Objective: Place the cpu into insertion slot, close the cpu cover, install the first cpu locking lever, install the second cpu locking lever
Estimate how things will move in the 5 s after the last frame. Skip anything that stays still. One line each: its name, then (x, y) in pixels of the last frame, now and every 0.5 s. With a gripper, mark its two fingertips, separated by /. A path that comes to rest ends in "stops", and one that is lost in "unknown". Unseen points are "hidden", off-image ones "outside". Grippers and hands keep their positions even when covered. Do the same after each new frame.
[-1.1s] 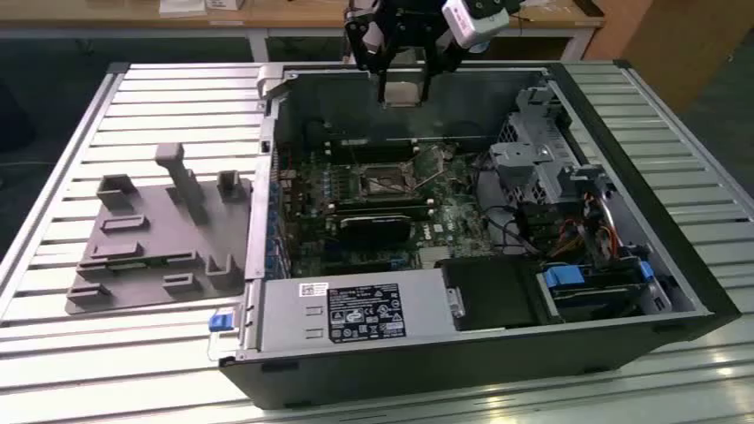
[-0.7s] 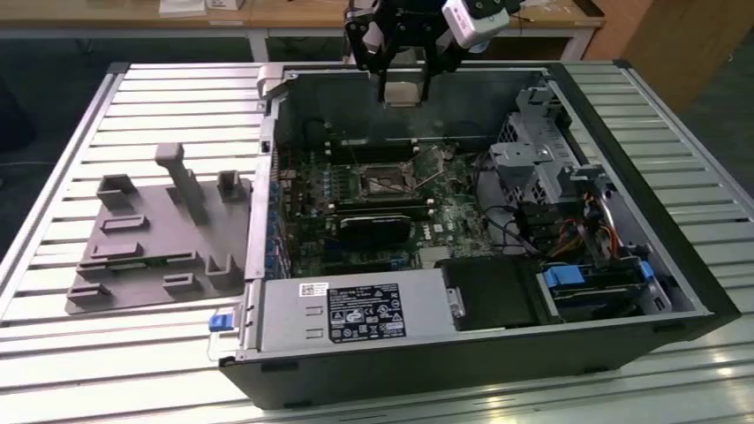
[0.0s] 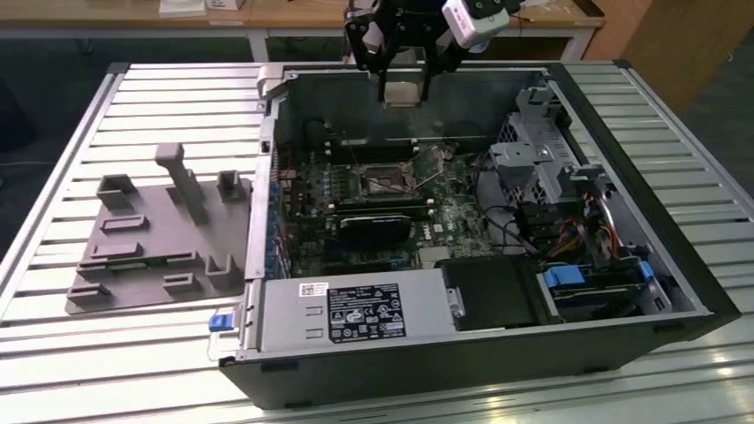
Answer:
silver square CPU: (402, 94) (402, 98) (401, 103) (400, 110) (399, 116) (398, 122) (398, 127) (397, 132) (397, 137) (396, 142) (395, 146)
gripper: (418, 108)/(384, 108) (418, 109)/(384, 109) (417, 114)/(384, 115) (416, 120)/(383, 120) (415, 127)/(383, 127) (414, 132)/(382, 133) (413, 137)/(382, 137) (412, 141)/(381, 142) (411, 145)/(381, 146) (410, 149)/(380, 150) (409, 153)/(380, 154)

